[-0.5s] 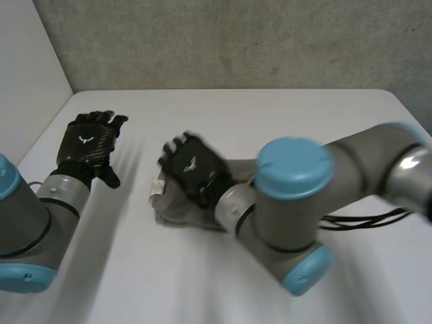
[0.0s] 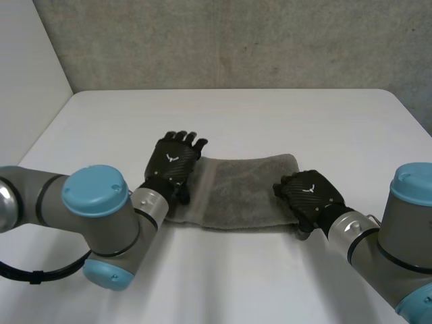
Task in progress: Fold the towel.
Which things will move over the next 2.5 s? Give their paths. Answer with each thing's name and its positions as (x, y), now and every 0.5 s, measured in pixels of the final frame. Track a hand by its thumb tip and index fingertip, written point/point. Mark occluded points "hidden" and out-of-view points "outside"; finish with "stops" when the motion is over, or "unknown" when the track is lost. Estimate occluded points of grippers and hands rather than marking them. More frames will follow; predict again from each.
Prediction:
gray towel: (228, 193) (235, 191) (207, 197) stops
left robot hand: (185, 201)/(205, 141) (175, 198)/(193, 130) (149, 159)/(154, 83) (147, 145)/(152, 65) (145, 131)/(150, 46) (144, 122)/(149, 35)
right robot hand: (301, 236)/(276, 190) (302, 191)/(289, 163) (171, 236)/(150, 225) (226, 191)/(209, 156) (280, 146)/(269, 87) (313, 119)/(304, 45)

